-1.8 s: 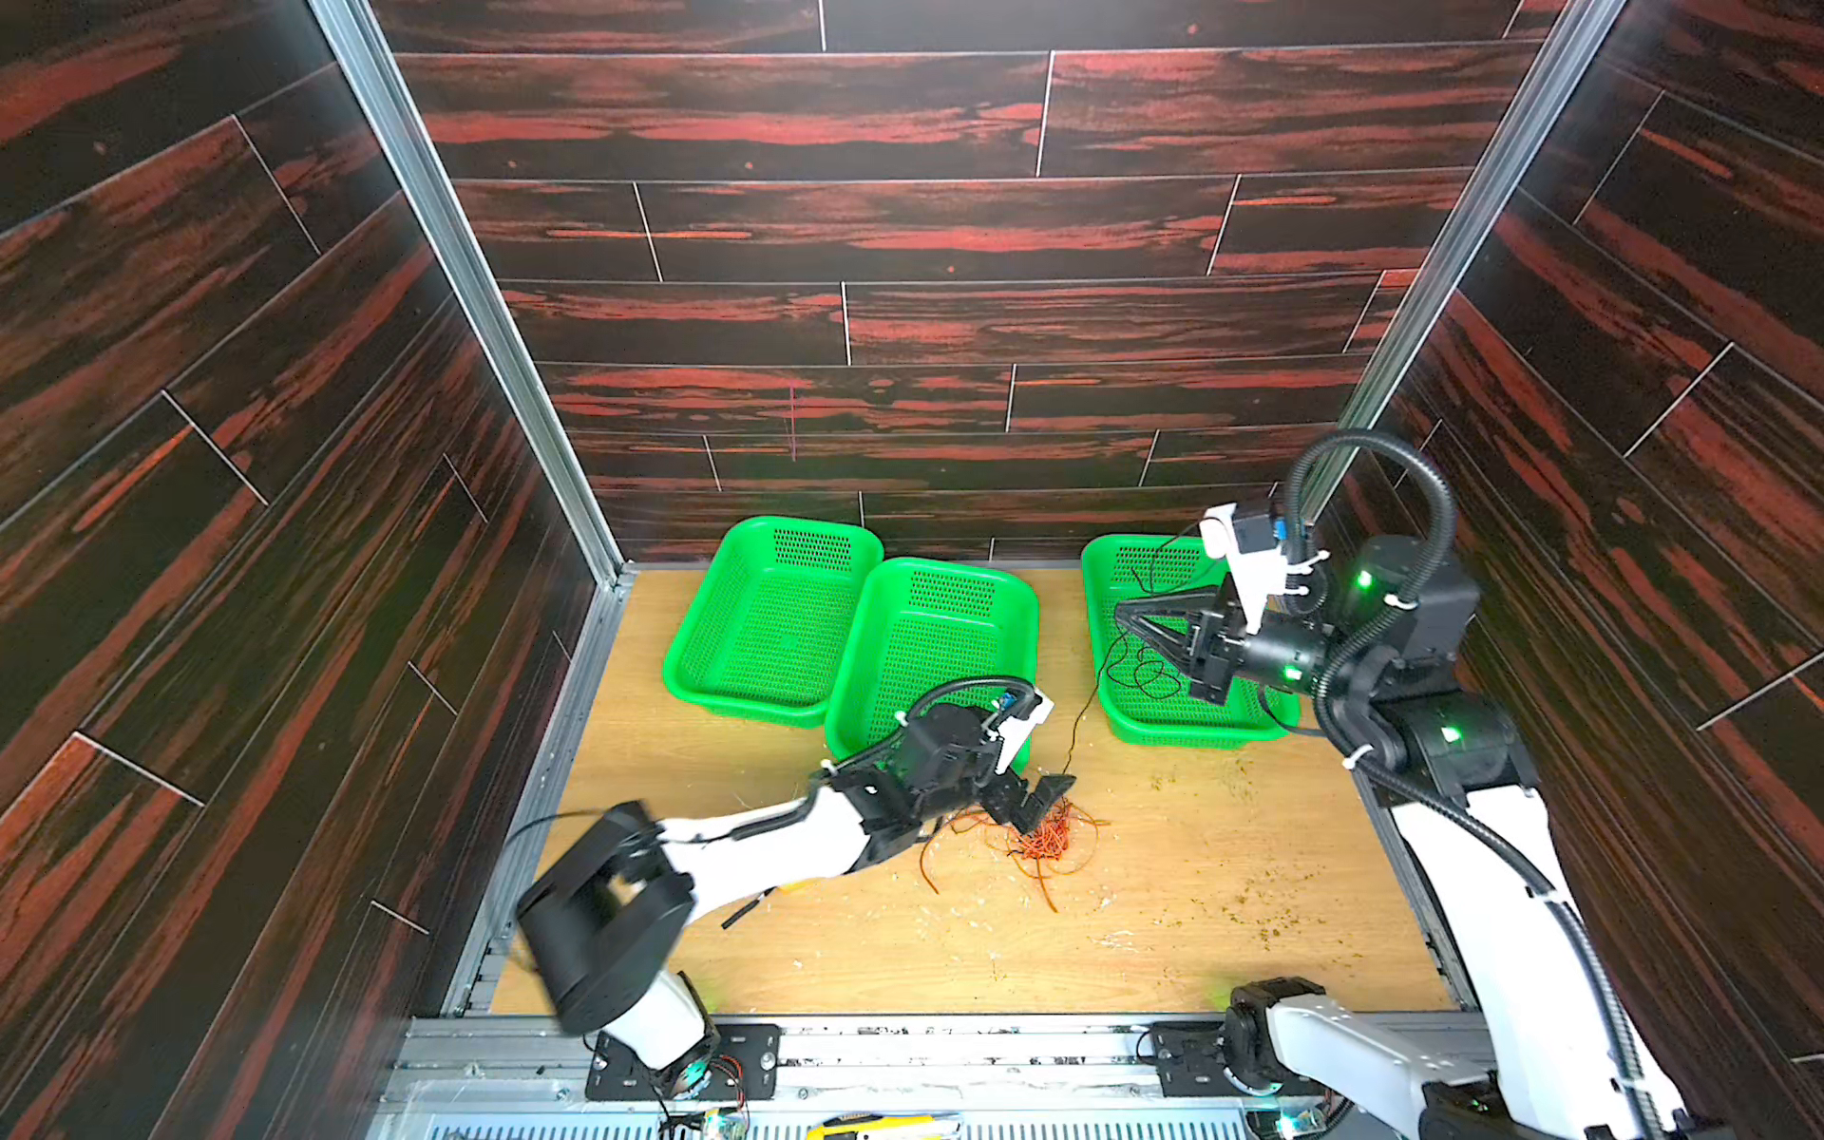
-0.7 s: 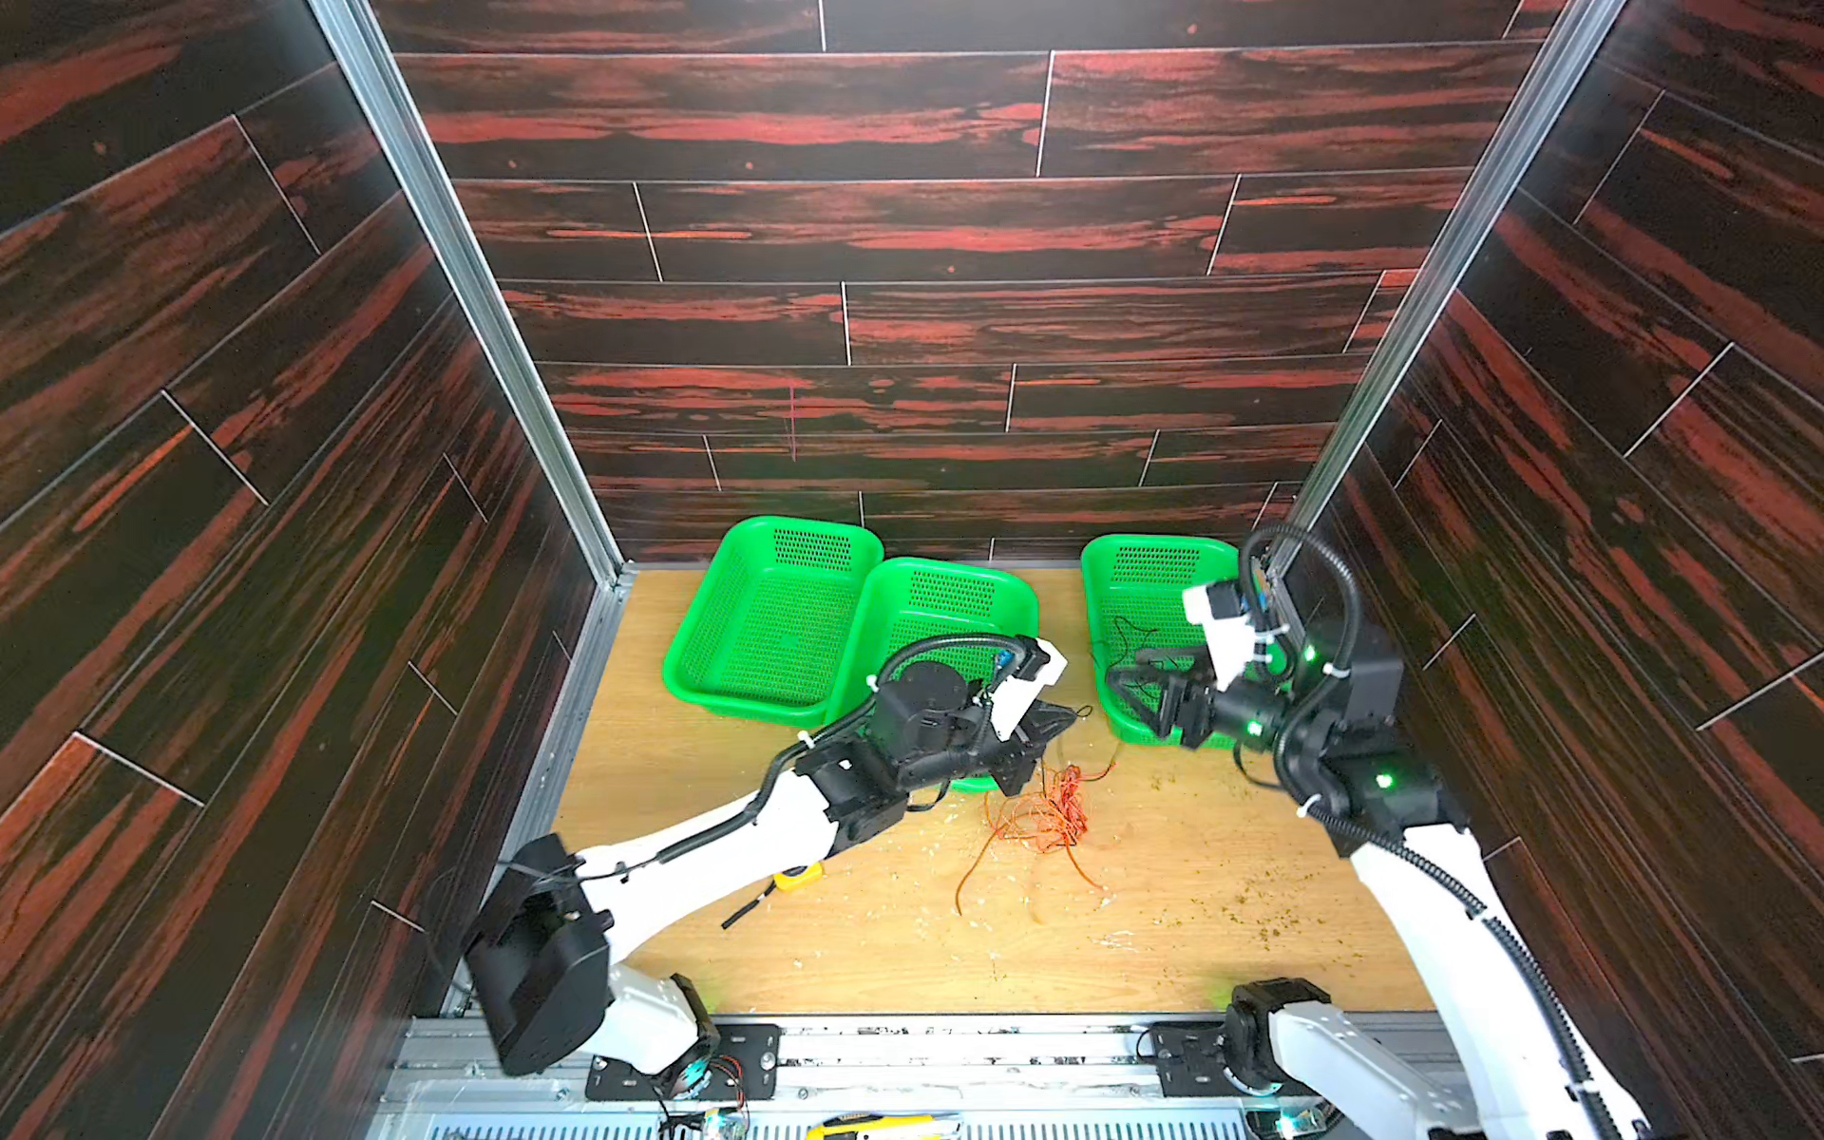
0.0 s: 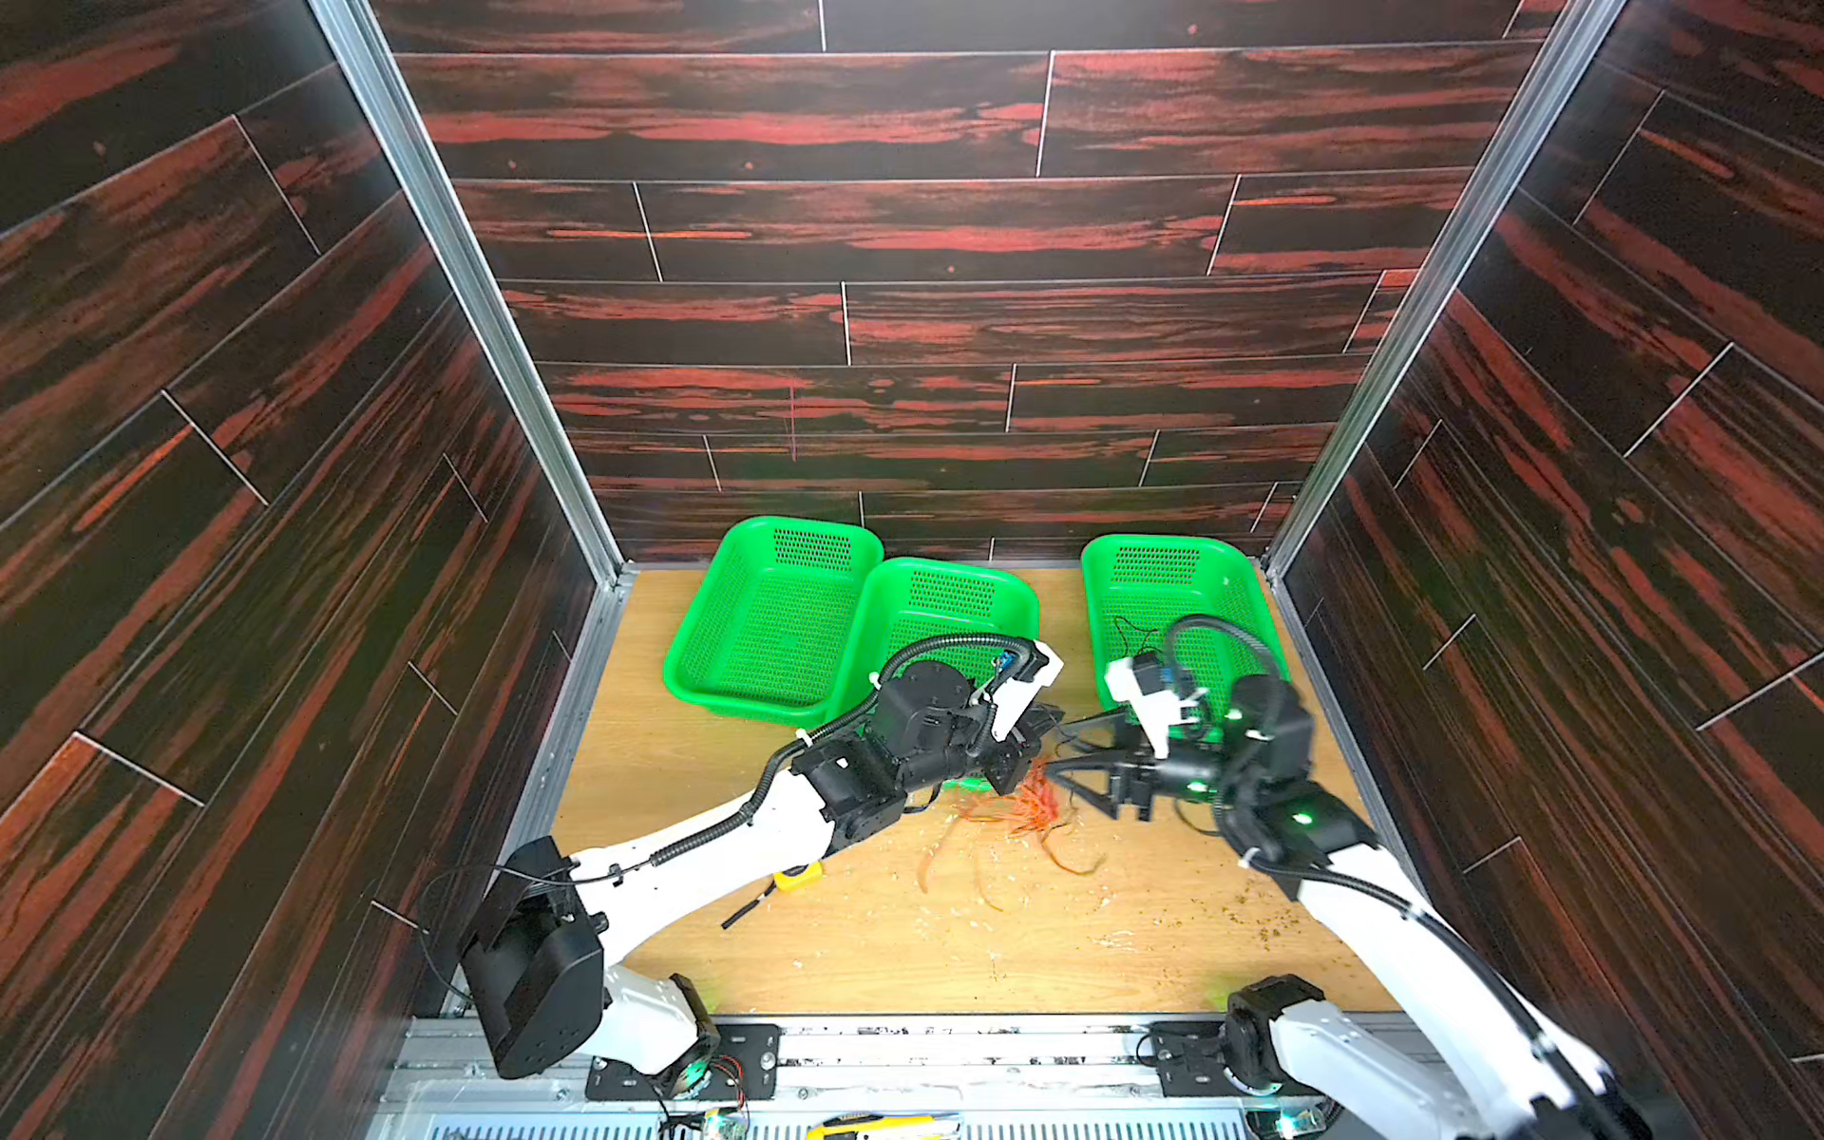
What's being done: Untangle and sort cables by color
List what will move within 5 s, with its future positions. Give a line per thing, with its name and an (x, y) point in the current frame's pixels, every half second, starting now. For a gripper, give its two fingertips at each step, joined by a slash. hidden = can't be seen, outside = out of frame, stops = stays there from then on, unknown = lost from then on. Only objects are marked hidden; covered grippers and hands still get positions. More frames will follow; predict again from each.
thin black cable: (1049, 764) (1049, 768) (1045, 775) (1035, 781) (1031, 782) (1042, 771) (1037, 771) (1061, 737) (1134, 698) (1194, 601) (1177, 653)
thin orange cable: (1032, 807) (1028, 807) (1022, 799) (1011, 780) (1010, 771) (1029, 792) (1015, 792) (1015, 776) (999, 827) stops
thin orange cable: (1032, 824) (1028, 824) (1022, 815) (1011, 795) (1008, 788) (1019, 809) (1005, 810) (1001, 800) (987, 841) stops
thin red cable: (1026, 818) (1018, 818) (1018, 811) (1005, 802) (1005, 795) (1014, 808) (1011, 802) (1007, 794) (972, 854) stops
robot's left gripper: (1060, 714)/(1061, 716) (1067, 699)/(1069, 701) (1062, 690)/(1073, 703) (941, 653)/(1008, 703) (931, 733)/(976, 779) (978, 746)/(1011, 789) (998, 772)/(1000, 775) (987, 792)/(989, 794) (959, 834)/(961, 836) stops
robot's right gripper: (1046, 768)/(1055, 735) (1017, 763)/(1024, 745) (1021, 740)/(1021, 739) (1021, 742)/(1021, 741) (1017, 738)/(1018, 737) (1012, 750)/(1013, 749) (1026, 723)/(1026, 722) (1079, 676)/(1080, 675) (1169, 603)/(1170, 602) (1195, 532)/(1197, 531) (1235, 535)/(1236, 534)

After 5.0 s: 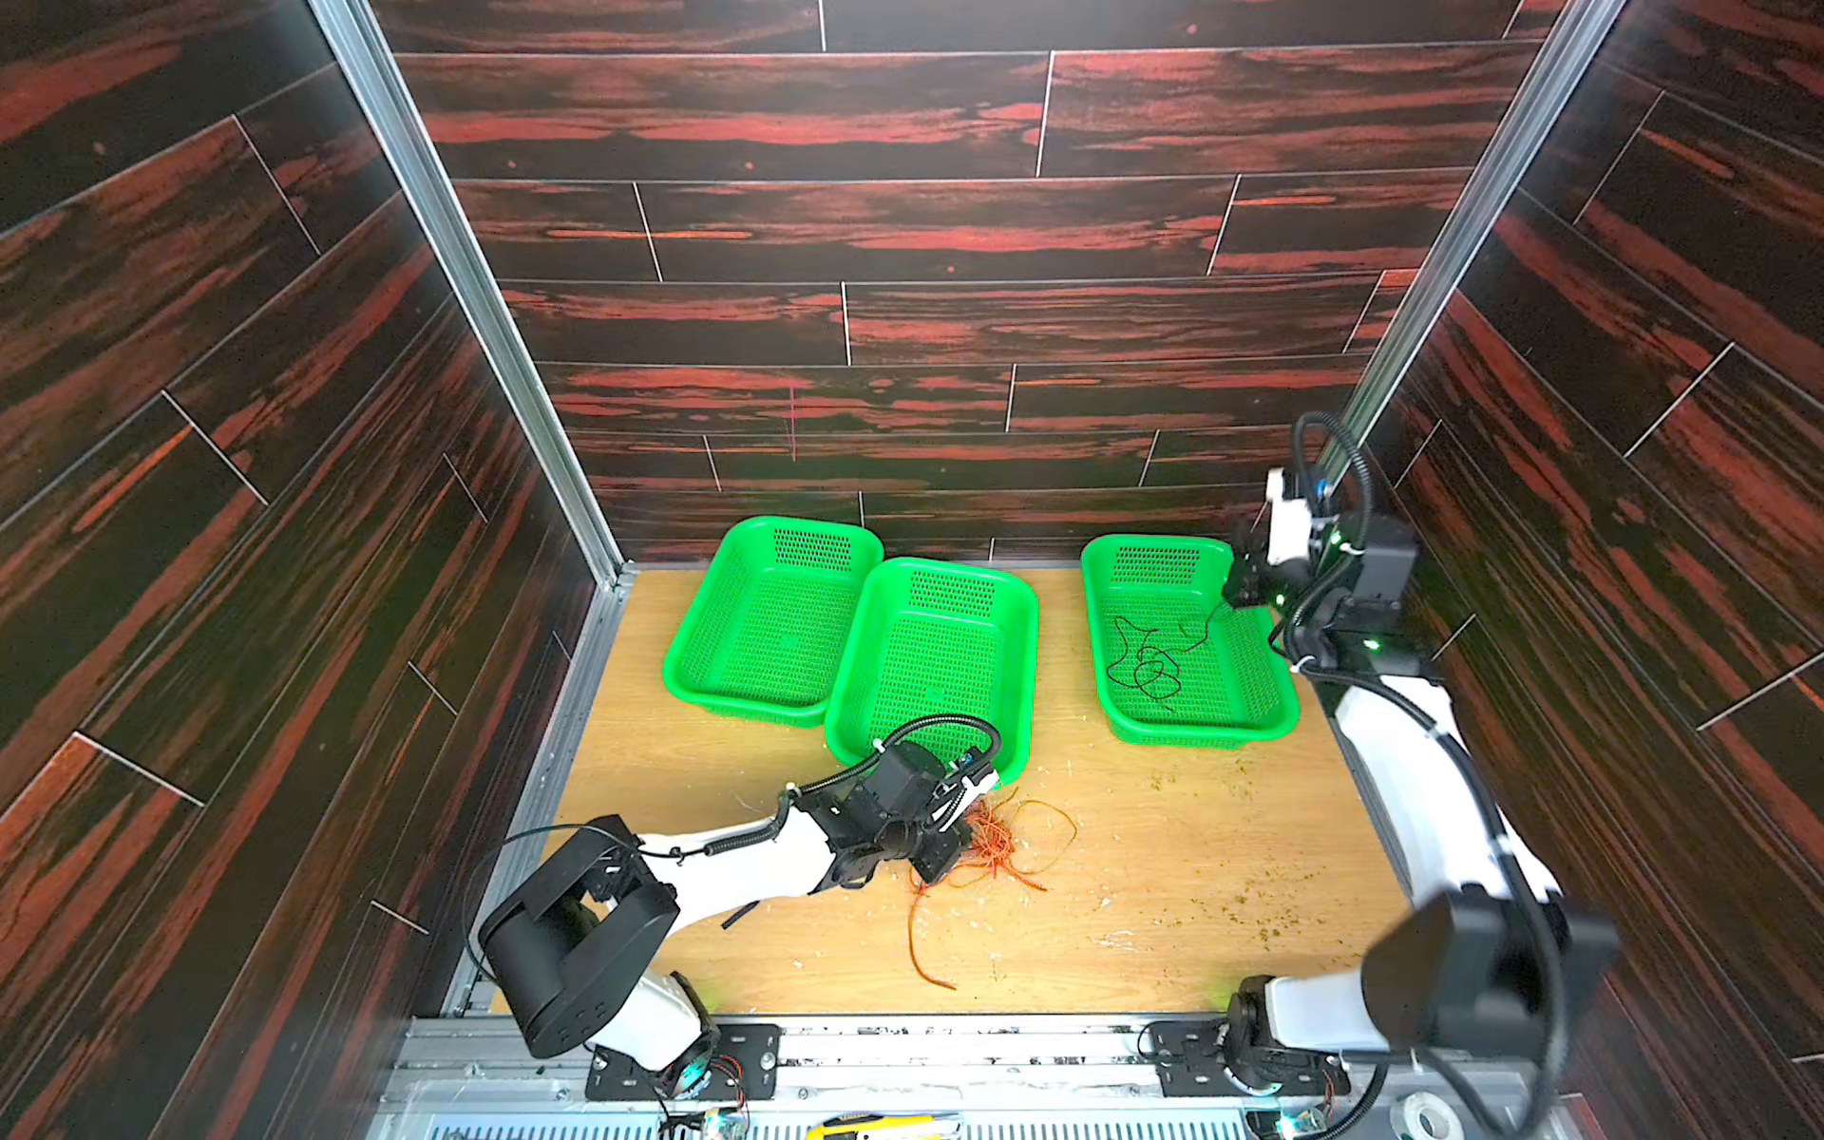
thin black cable: (1177, 653) (1191, 678) (1199, 680) stops
thin orange cable: (1006, 838) (1012, 829) (1012, 825) (1012, 822) (1012, 818) (1015, 818) (1017, 818) (1046, 763) (1081, 720) (1137, 685) (1173, 656)
thin orange cable: (986, 849) (998, 841) (1003, 837) (1006, 833) (1009, 829) (1012, 829) (1015, 829) (1015, 813) stops
thin red cable: (969, 864) (980, 855) (984, 851) (986, 845) (986, 841) (989, 841) (995, 841) (1009, 822) (1010, 822) (1003, 821) (997, 814)
robot's left gripper: (967, 831)/(969, 833) (977, 823)/(979, 825) (985, 810)/(986, 812) (983, 798)/(984, 800) (986, 791)/(987, 794) (991, 788)/(992, 791) (995, 785)/(996, 787) (967, 810)/(969, 813) (959, 822)/(961, 824) stops
robot's right gripper: (1235, 535)/(1236, 535) (1194, 597)/(1251, 602) (1165, 603)/(1217, 595) (1047, 769)/(1057, 763) (1023, 774)/(1028, 774) (1015, 771)/(1022, 772) (1019, 764)/(1019, 764) (1114, 675)/(1115, 674) (1171, 643)/(1173, 642) (1246, 604)/(1248, 604) (1291, 552)/(1294, 551)

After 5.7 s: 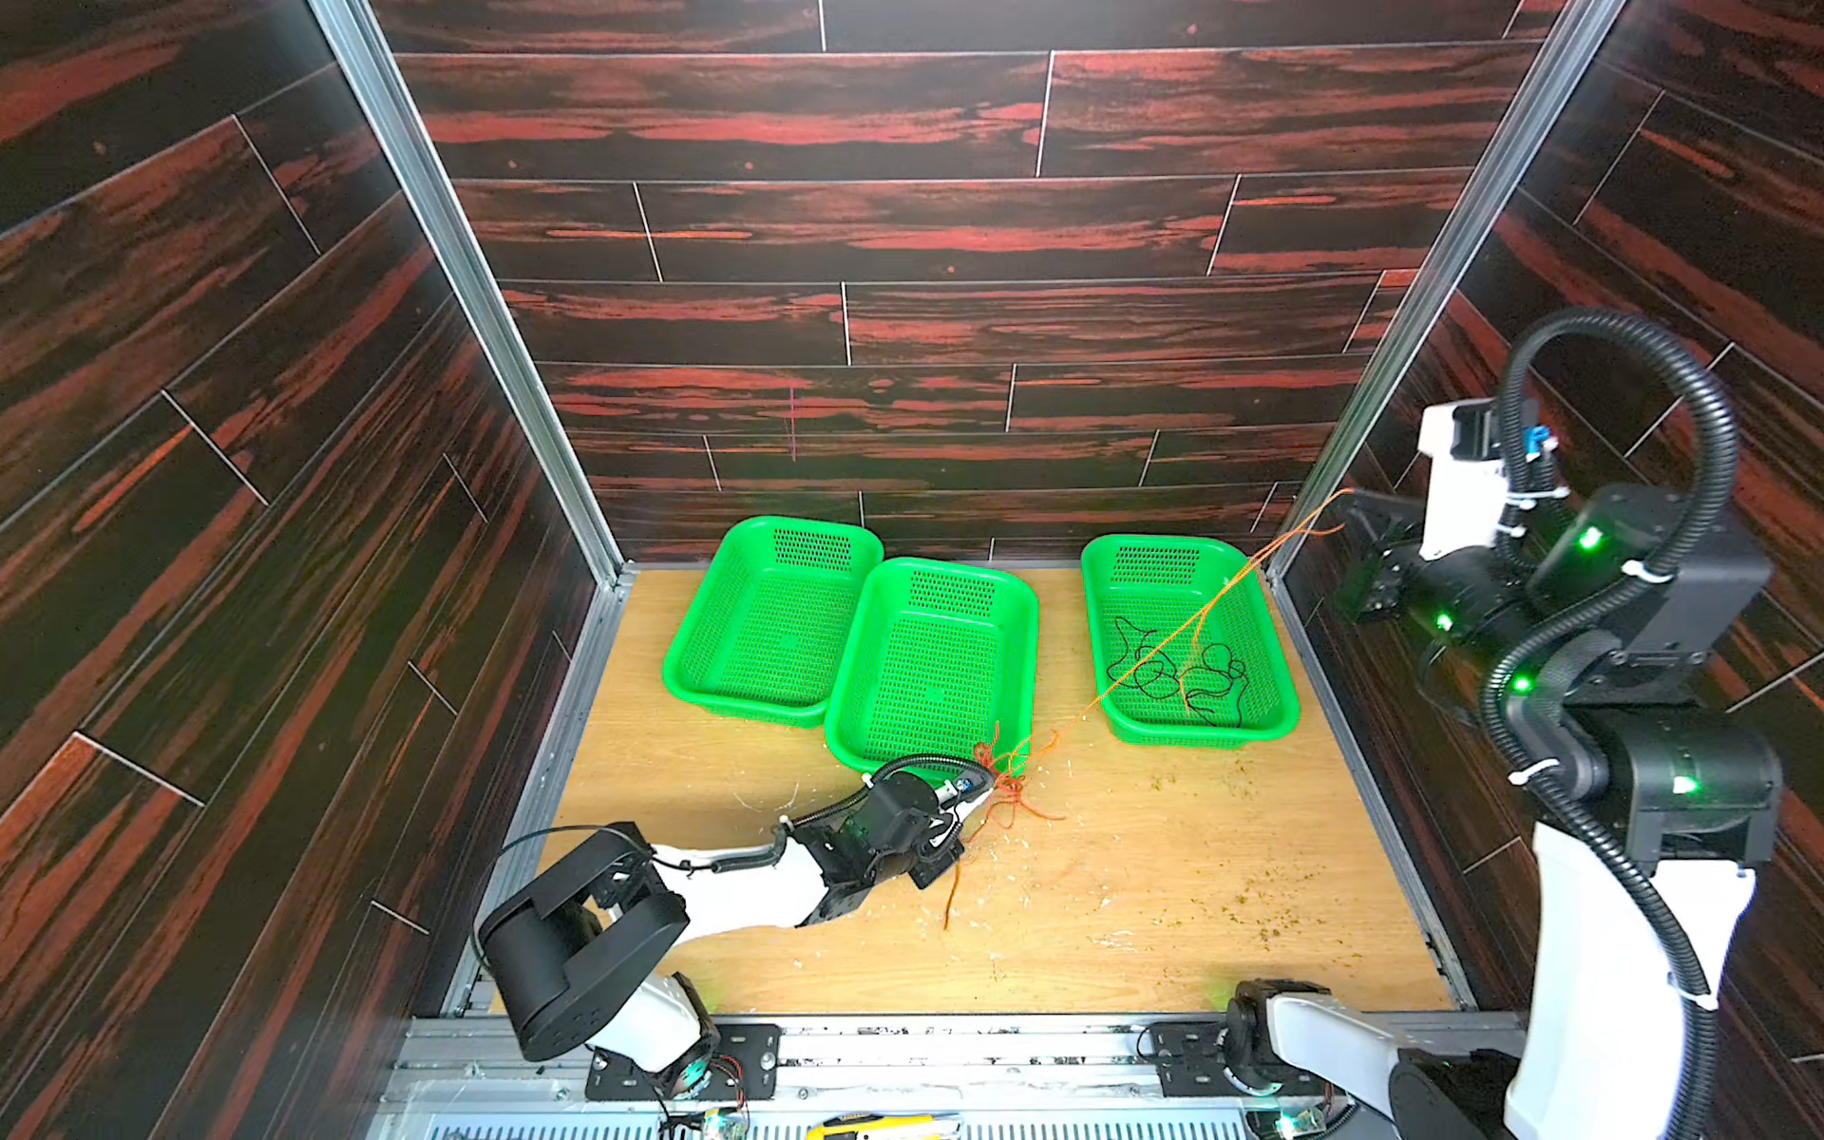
thin orange cable: (1194, 624) (1196, 620) (1177, 621) (1129, 650) (1117, 671) (1104, 677) (1091, 670) (1077, 662) (1063, 659) (1045, 683) (1026, 703)
thin red cable: (989, 807) (991, 818) (995, 827) (1016, 824) stops
robot's left gripper: (954, 818)/(956, 821) (953, 813)/(955, 815) (942, 808)/(952, 820) (971, 712)/(1016, 776) (1054, 665)/(1105, 731) (1092, 659)/(1133, 713) (1117, 677)/(1119, 679) (1095, 609)/(1097, 612) (1090, 591)/(1092, 594) (1092, 593)/(1094, 596) (1004, 605)/(1064, 666)
robot's right gripper: (1348, 498)/(1351, 498) (1351, 491)/(1353, 490) (1295, 490)/(1297, 489) (1178, 558)/(1179, 557) (1171, 574)/(1171, 573) (1152, 600)/(1153, 598) (1145, 622)/(1172, 593) (1139, 671)/(1184, 649) (1044, 783)/(1075, 739) (1017, 707)/(1034, 684) (1035, 668)/(1036, 667)

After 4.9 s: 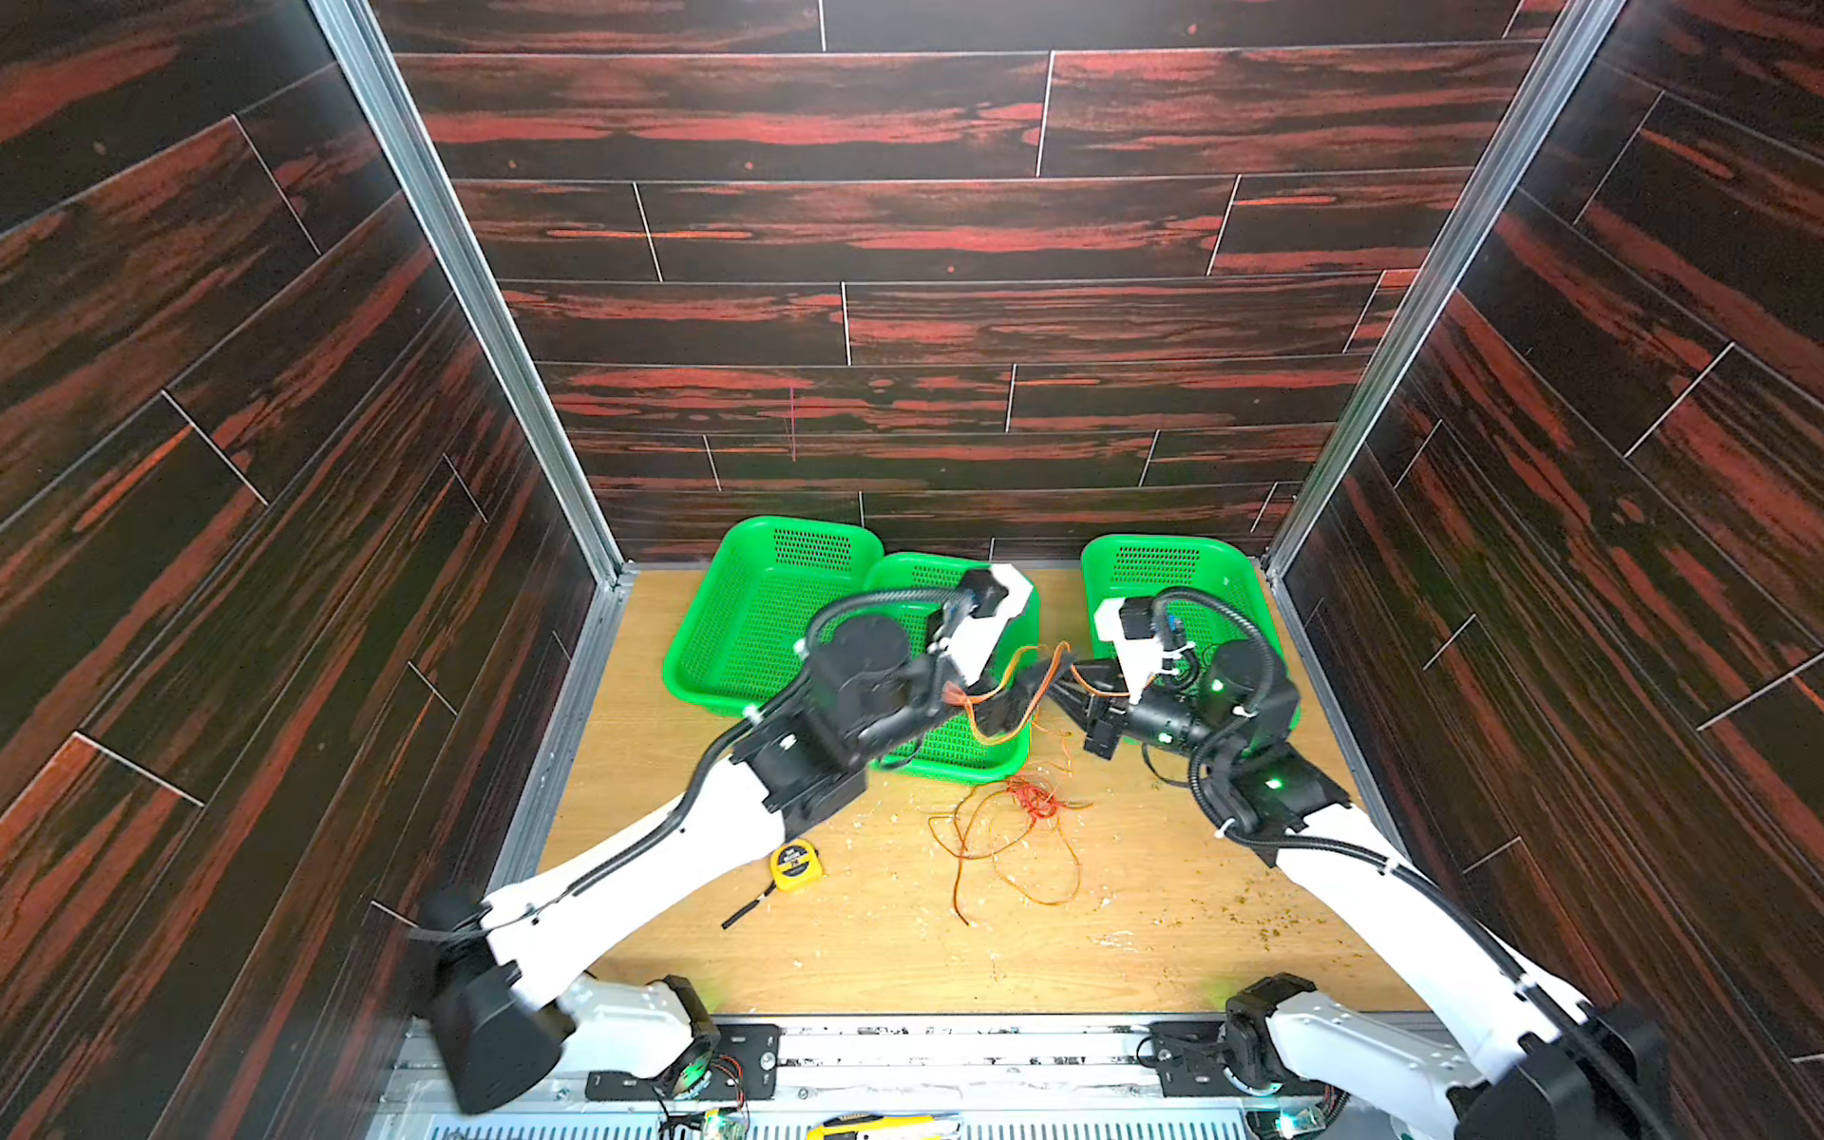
thin orange cable: (1029, 704) (1009, 698) (1010, 693) (1029, 696) (1035, 698) (1058, 658) (1131, 630) (1200, 560) (1251, 488) (1109, 513) (1017, 484)
thin orange cable: (1017, 821) (1006, 809) (1025, 810) (1014, 818) (1006, 814) (992, 810) (952, 855) stops
thin red cable: (1015, 829) (1000, 821) (1022, 822) (1011, 838) (1005, 834) (987, 833) (934, 880) stops
robot's left gripper: (1026, 606)/(1073, 656) (893, 662)/(958, 712) (928, 703)/(977, 746) (997, 702)/(1034, 752) (1028, 701)/(1039, 714) (982, 727)/(984, 729) (932, 744)/(934, 745) (905, 761)/(907, 763) (915, 770)/(917, 771) (940, 795)/(942, 797) (960, 815)/(961, 817)
robot's right gripper: (1031, 673)/(1032, 672) (1052, 645)/(1053, 644) (1056, 639)/(1056, 638) (1051, 653)/(1051, 651) (1049, 654)/(1049, 652) (1144, 594)/(1145, 593) (1271, 547)/(1273, 547) (1367, 452)/(1370, 452) (1340, 390)/(1342, 389) (1168, 403)/(1169, 402) (1065, 411)/(1066, 409)

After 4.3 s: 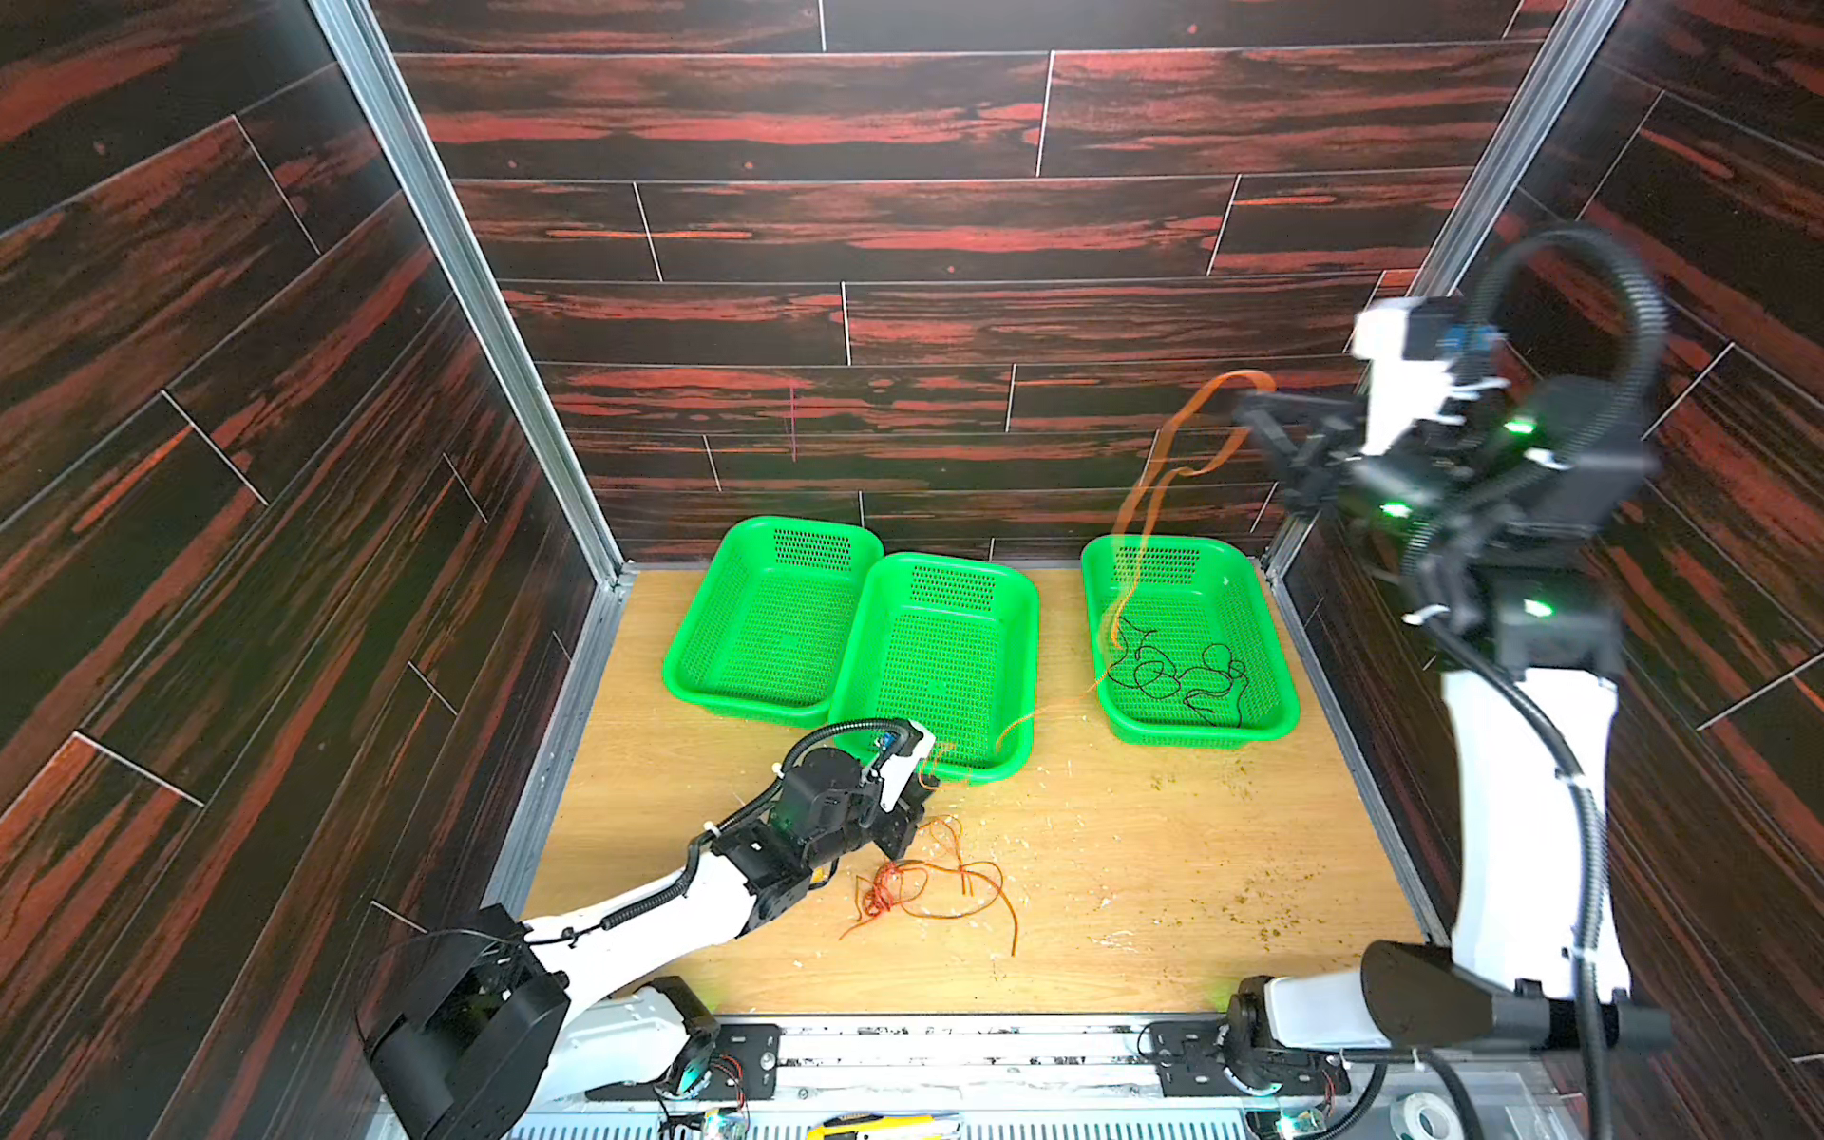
thin orange cable: (1146, 524) (1054, 496) (998, 540) (946, 661) (930, 689) stops
thin orange cable: (943, 864) (943, 864) (943, 861) (943, 852) (948, 842) (975, 798) (977, 795) (977, 793) (977, 792) (977, 792) (993, 773)
thin red cable: (923, 889) (923, 889) (923, 889) (923, 889) (928, 889) (975, 864) stops
robot's left gripper: (935, 782)/(936, 784) (951, 808)/(952, 810) (964, 811)/(966, 813) (962, 802)/(963, 804) (964, 794)/(966, 796) (970, 753)/(972, 756) (978, 749)/(979, 751) stops
robot's right gripper: (1243, 400)/(1244, 399) (1098, 403)/(1099, 401) (1022, 464)/(1023, 464) (944, 563)/(957, 553) (986, 555)/(1017, 535) (1055, 745)/(1070, 707) (1002, 775)/(1020, 732) (997, 741)/(1008, 720) (991, 741)/(1003, 716) (1005, 719)/(1006, 717) (1014, 785)/(1035, 741)

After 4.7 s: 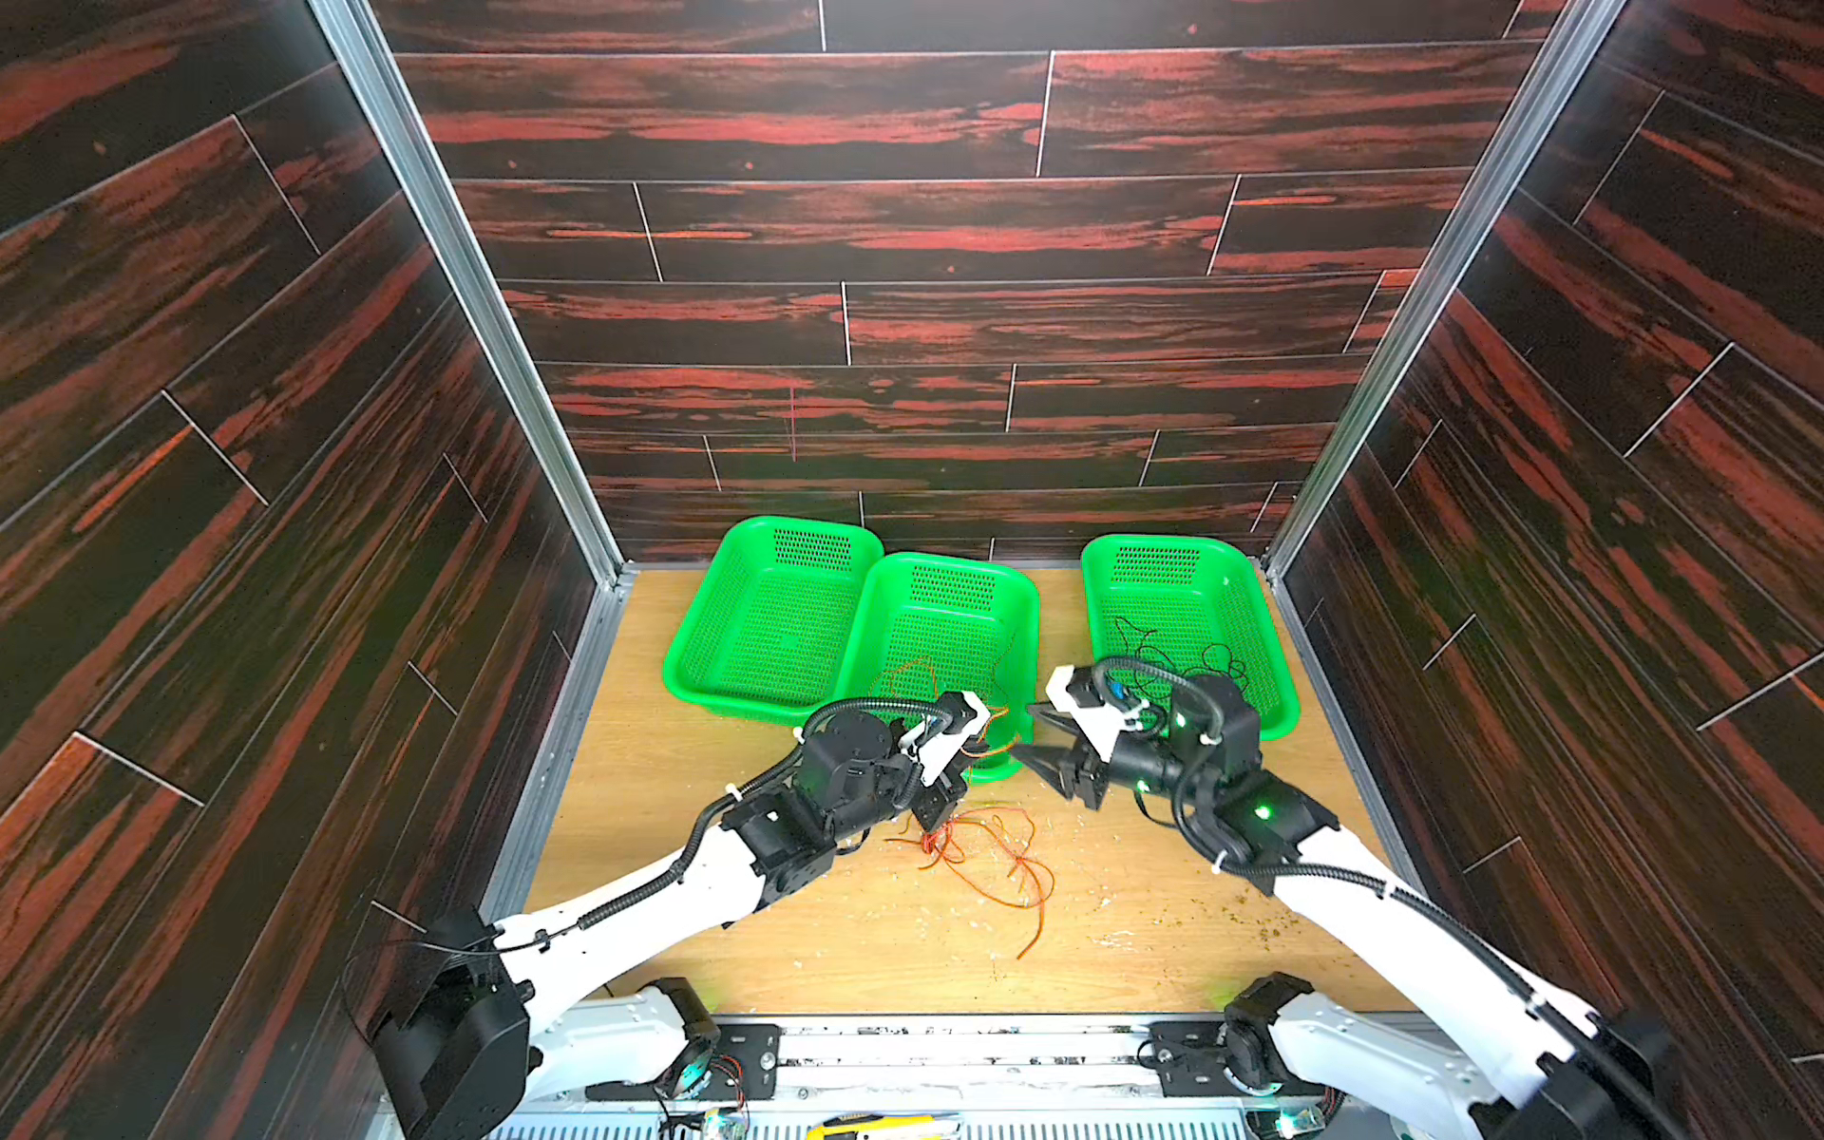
thin orange cable: (977, 792) (1004, 760) (1031, 727) (1051, 701) (1049, 699) (1072, 675) (1139, 629) (1248, 550) (1178, 547) (1134, 580) (1124, 612)
robot's left gripper: (985, 745)/(986, 748) (993, 752)/(995, 754) (989, 748)/(993, 753) (943, 751)/(972, 785) (938, 809)/(960, 840) (965, 816)/(967, 817) (932, 822)/(934, 824) (915, 813)/(917, 815) (920, 800)/(940, 822) (958, 705)/(1009, 765) (1038, 674)/(1090, 726)
robot's right gripper: (1007, 748)/(1025, 712) (1004, 775)/(1025, 731) (1026, 688)/(1027, 686) (1123, 581)/(1124, 579) (1120, 581)/(1122, 580) (1131, 580)/(1133, 578) (1326, 427)/(1329, 426) (1448, 362)/(1452, 361) (1278, 398)/(1281, 396) (1225, 412)/(1228, 410) (1194, 432)/(1196, 430)

